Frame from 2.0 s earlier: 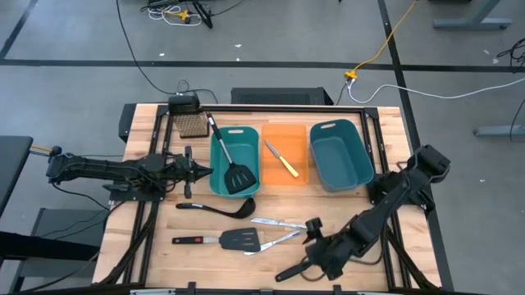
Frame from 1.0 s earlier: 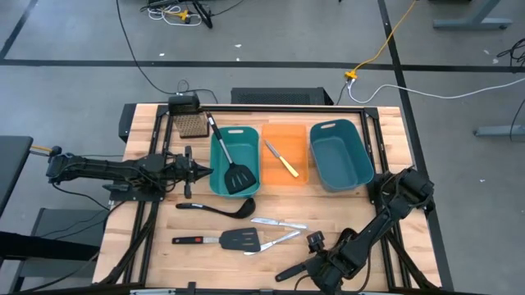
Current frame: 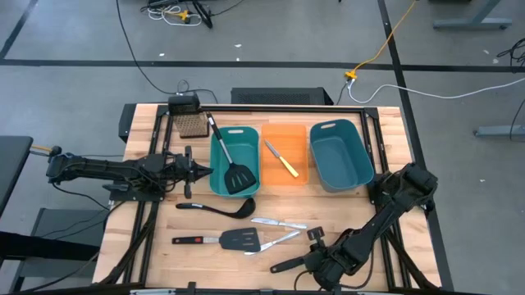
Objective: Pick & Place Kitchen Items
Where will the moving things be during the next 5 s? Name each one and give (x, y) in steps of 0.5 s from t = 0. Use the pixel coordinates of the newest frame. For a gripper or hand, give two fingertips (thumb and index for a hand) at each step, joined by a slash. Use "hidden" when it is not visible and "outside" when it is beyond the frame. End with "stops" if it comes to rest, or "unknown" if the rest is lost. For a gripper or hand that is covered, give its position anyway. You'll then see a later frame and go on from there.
black serving spoon: (314, 254) (314, 242) (326, 221) (337, 208) (342, 193) (355, 149) (367, 131) (349, 133) (330, 124) (328, 126) (330, 133)
robot's right gripper: (310, 260)/(309, 256) (306, 250)/(305, 245) (318, 225)/(317, 220) (329, 207)/(329, 202) (337, 192)/(336, 187) (351, 138)/(354, 134) (365, 119)/(369, 117) (345, 126)/(349, 122) (318, 114)/(321, 111) (310, 114)/(313, 111) (318, 120)/(320, 117)

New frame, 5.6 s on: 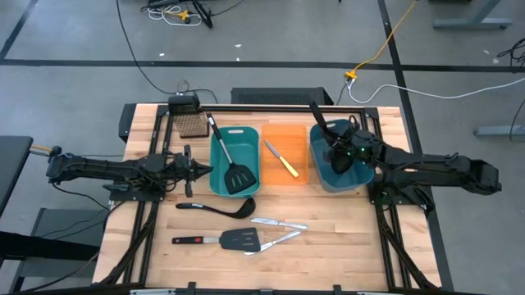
black serving spoon: (332, 140) (334, 143) (334, 147) (335, 150) stops
robot's left gripper: (214, 169)/(214, 169) (214, 169)/(214, 169) (214, 169)/(214, 169) (214, 169)/(214, 169) (214, 169)/(214, 169) (214, 169)/(214, 169) (213, 170)/(214, 170) (213, 170)/(214, 170) (213, 170)/(213, 170) (214, 173)/(214, 174) (203, 207)/(203, 208)
robot's right gripper: (321, 132)/(323, 130) (324, 135)/(326, 134) (324, 140)/(326, 138) (322, 140)/(325, 138) (317, 139)/(324, 134) (319, 130)/(325, 123) (331, 143)/(331, 143) (334, 161)/(334, 161) (331, 168)/(331, 167) stops

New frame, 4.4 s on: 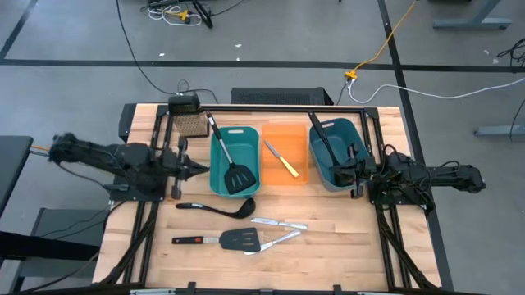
spatula with red-banded handle: (221, 240) (221, 240) (221, 240) (221, 240) (221, 240) (221, 240) (221, 240) (221, 240) (221, 242) (223, 242) (229, 213)
robot's left gripper: (211, 170)/(211, 170) (206, 202)/(206, 203) (212, 216)/(211, 222) (209, 222)/(209, 232) (203, 226)/(202, 238) (199, 232)/(197, 244) (196, 236)/(195, 248) (197, 234)/(196, 246) (196, 238)/(195, 245) (200, 239)/(199, 246) (210, 203)/(210, 210)

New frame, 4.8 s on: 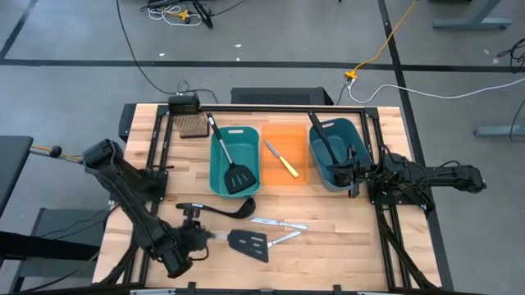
spatula with red-banded handle: (226, 238) (231, 180) (224, 157) (218, 153) (224, 161) stops
hand on the left: outside outside outside outside outside (423, 51)/(418, 55) (451, 134)/(445, 137) outside outside outside outside
robot's left gripper: (206, 228)/(204, 235) (207, 168)/(207, 174) (200, 147)/(199, 152) (198, 139)/(195, 143) (206, 145)/(203, 150) (205, 146)/(201, 151) (208, 142)/(202, 150) (215, 147)/(212, 156) (197, 181)/(197, 181) (200, 190)/(200, 190) (207, 200)/(207, 200)

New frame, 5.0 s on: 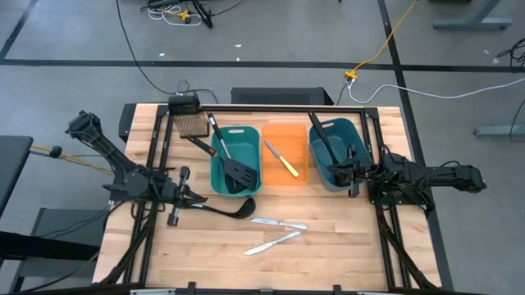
robot's left gripper: (207, 200)/(207, 200) (212, 197)/(212, 197) (212, 195)/(212, 196) (212, 193)/(212, 194) (212, 192)/(212, 193) (212, 191)/(212, 192) (212, 191)/(212, 192) (212, 191)/(212, 192) (212, 191)/(212, 192) (212, 190)/(212, 190) (228, 209)/(228, 210)
robot's right gripper: (327, 168)/(327, 167) (327, 168)/(327, 167) (329, 169)/(329, 169) (322, 191)/(322, 190) (303, 223)/(303, 223) (288, 241)/(287, 239) (285, 244)/(283, 237) (285, 242)/(283, 235) (288, 248)/(286, 241) (293, 247)/(292, 240) (295, 249)/(295, 242)

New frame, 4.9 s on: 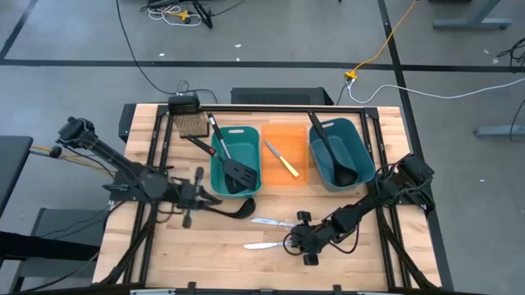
robot's left gripper: (222, 203)/(222, 204) (245, 240)/(245, 240) (251, 244)/(251, 245) stops
robot's right gripper: (295, 248)/(294, 242) (296, 249)/(295, 242) (299, 250)/(298, 242) (301, 248)/(300, 240) (299, 247)/(298, 239) (297, 247)/(296, 239) (298, 243)/(298, 238) (298, 243)/(298, 238) (297, 240)/(297, 240) (295, 239)/(295, 238) (285, 253)/(285, 243)

